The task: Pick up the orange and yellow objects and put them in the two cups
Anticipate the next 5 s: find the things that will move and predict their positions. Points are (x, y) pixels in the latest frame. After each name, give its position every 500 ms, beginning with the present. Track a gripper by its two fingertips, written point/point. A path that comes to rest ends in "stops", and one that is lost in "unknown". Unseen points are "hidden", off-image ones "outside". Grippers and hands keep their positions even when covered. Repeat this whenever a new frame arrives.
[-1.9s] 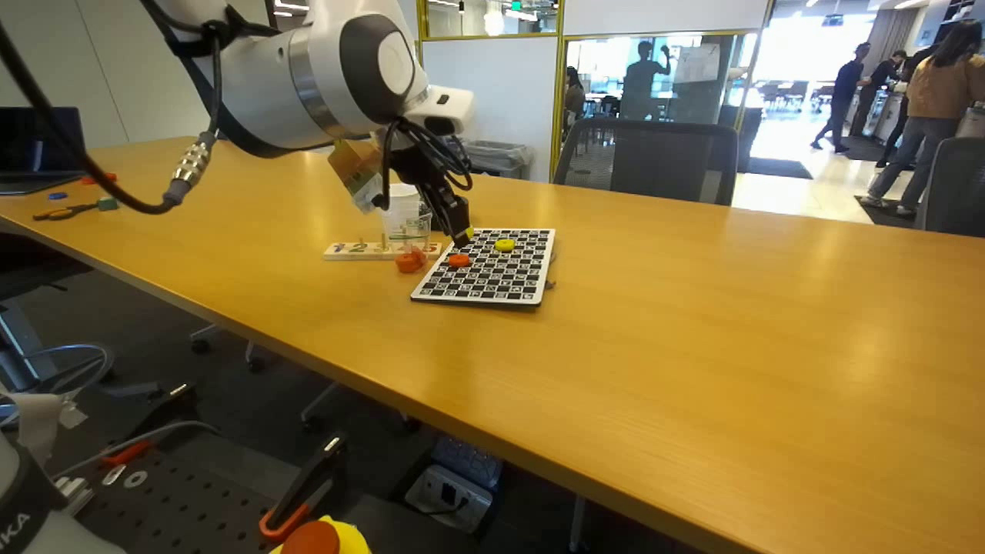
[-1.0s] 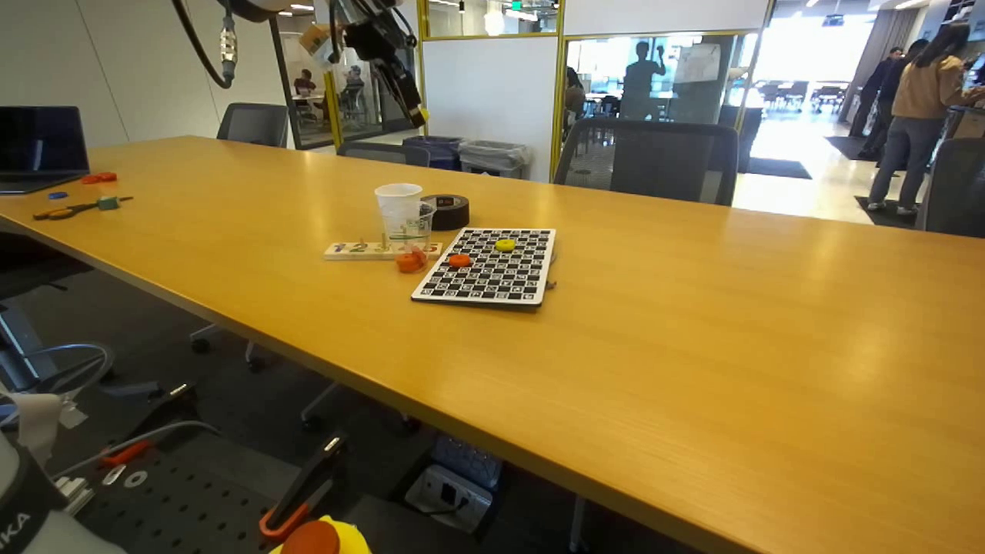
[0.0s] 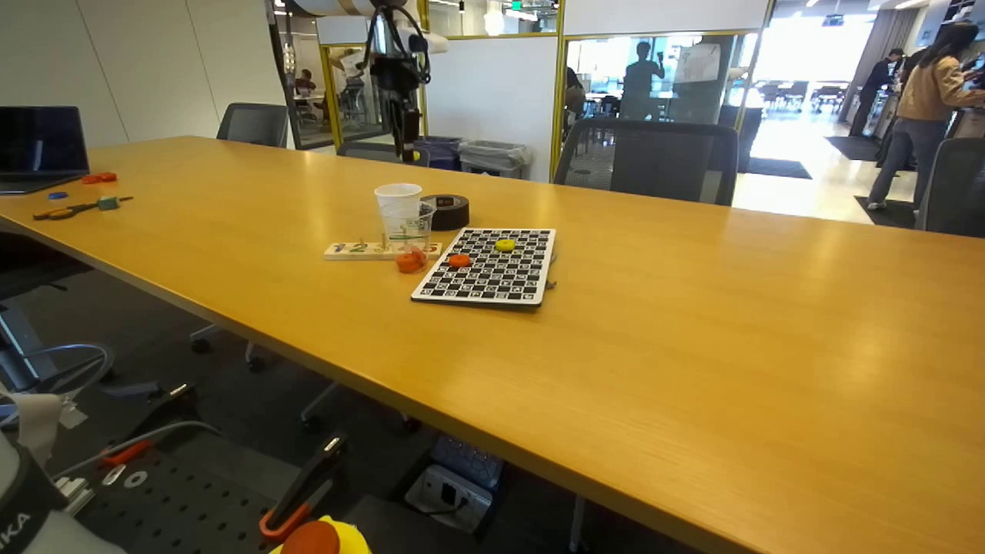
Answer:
gripper: (410, 162)/(403, 157) (407, 175)/(401, 171) (404, 182)/(398, 177) (410, 181)/(400, 174) (429, 167)/(417, 158) (452, 184)/(445, 172) (451, 220)/(450, 205) (441, 247)/(444, 229) (440, 258)/(443, 239) (446, 258)/(449, 238) (454, 259)/(457, 239)

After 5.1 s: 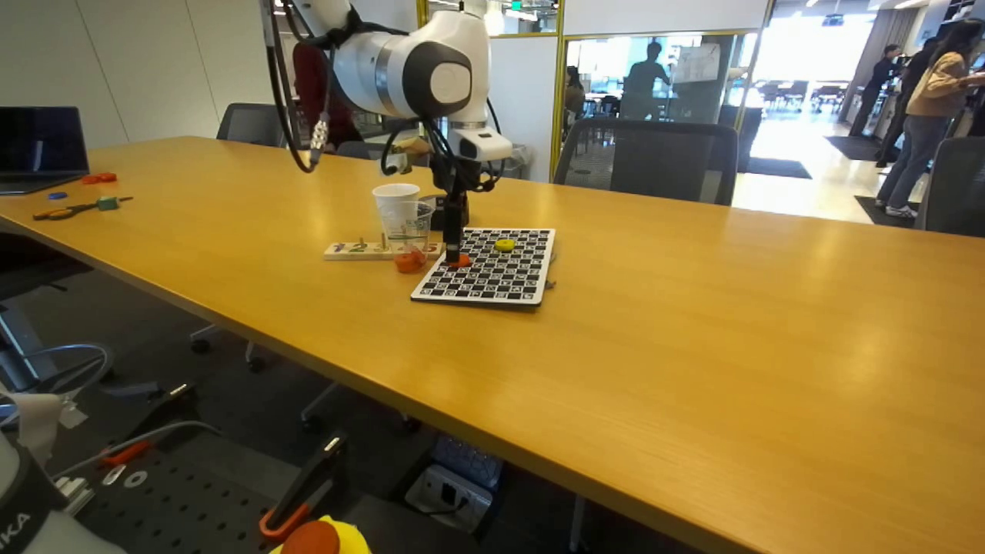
orange disc: (459, 260) (460, 260) (460, 260) (462, 261) (469, 252) (454, 209) (424, 187) (403, 200) (403, 233) (405, 246) (405, 246)
gripper: (453, 262)/(456, 241) (450, 271)/(453, 251) (452, 270)/(455, 251) (453, 270)/(455, 260) (463, 261)/(465, 252) (449, 213)/(452, 205) (417, 191)/(420, 183) (396, 202)/(399, 194) (392, 209)/(394, 201) (399, 205)/(403, 188) (444, 205)/(448, 186)

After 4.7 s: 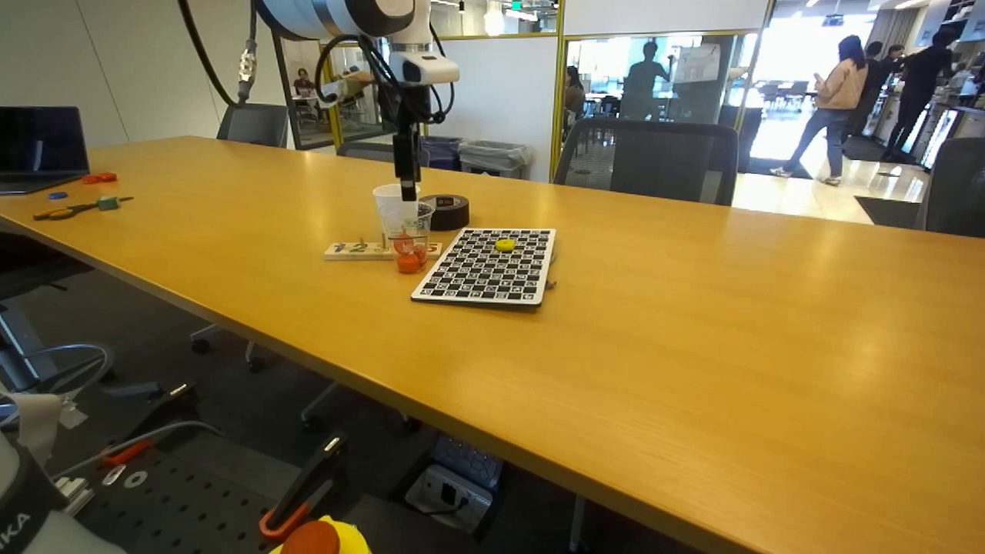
yellow disc: (505, 245) (505, 245) (505, 245) (505, 245) (505, 245) (505, 244) (503, 238) (472, 190) (428, 170) (403, 172) (398, 181)
gripper: (411, 200)/(415, 183) (458, 215)/(461, 196) (485, 241)/(487, 222) (499, 245)/(501, 228) (502, 250)/(504, 234) (507, 253)/(508, 242) (508, 246)/(509, 238) (479, 197)/(480, 190) (428, 172)/(429, 165) (405, 178)/(405, 171) (399, 188)/(398, 181)

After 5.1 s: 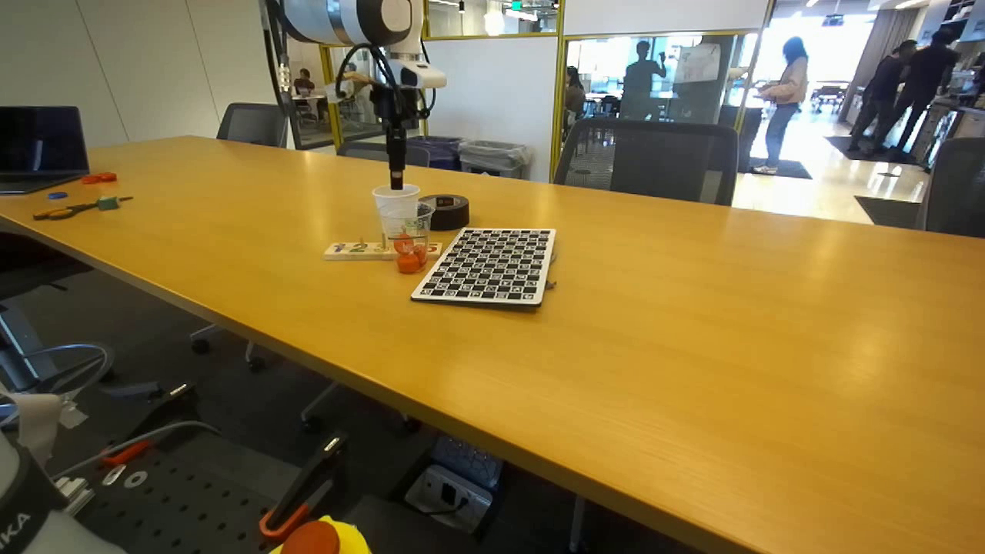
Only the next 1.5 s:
gripper: (398, 189)/(397, 179) (382, 166)/(376, 155) (323, 129)/(302, 124) (253, 136)/(212, 133)

